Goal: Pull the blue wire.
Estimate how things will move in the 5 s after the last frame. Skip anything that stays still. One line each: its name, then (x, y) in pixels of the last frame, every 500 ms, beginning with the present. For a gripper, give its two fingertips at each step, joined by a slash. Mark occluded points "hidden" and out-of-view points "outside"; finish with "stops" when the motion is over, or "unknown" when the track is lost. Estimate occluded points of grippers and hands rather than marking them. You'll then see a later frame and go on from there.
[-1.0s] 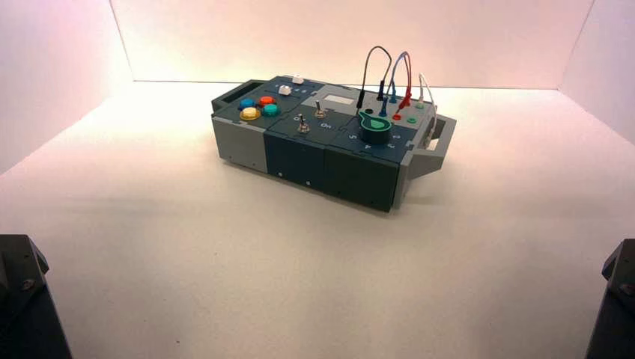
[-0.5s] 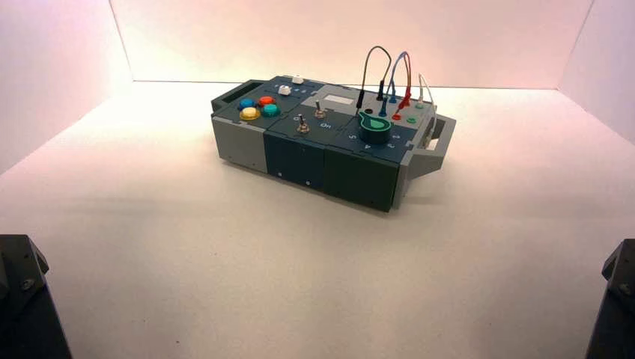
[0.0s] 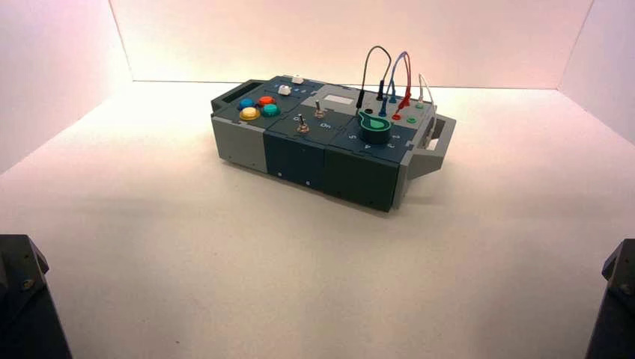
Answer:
robot's left gripper: outside outside outside (163, 12)/(163, 12) (171, 17)/(171, 17) (176, 17)/(177, 17) (176, 13)/(176, 13) stops
robot's right gripper: outside outside outside outside (406, 40)/(457, 35) (376, 75)/(423, 66) (369, 83)/(413, 72) (367, 98)/(408, 84) (374, 103)/(399, 94) (385, 100)/(388, 99) (387, 96)/(390, 95)

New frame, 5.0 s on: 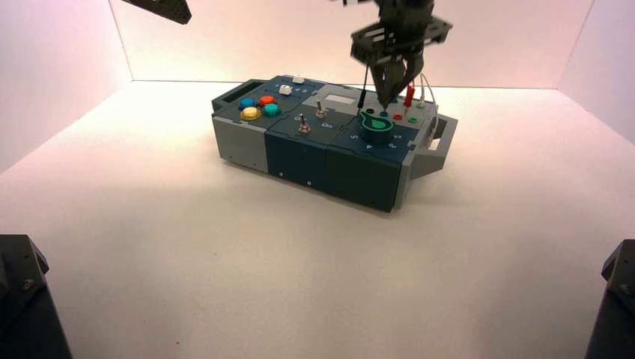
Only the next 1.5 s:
robot's right gripper: (387, 96)/(390, 95) (397, 80)/(400, 79) (383, 87)/(422, 76) (395, 60)/(435, 48)

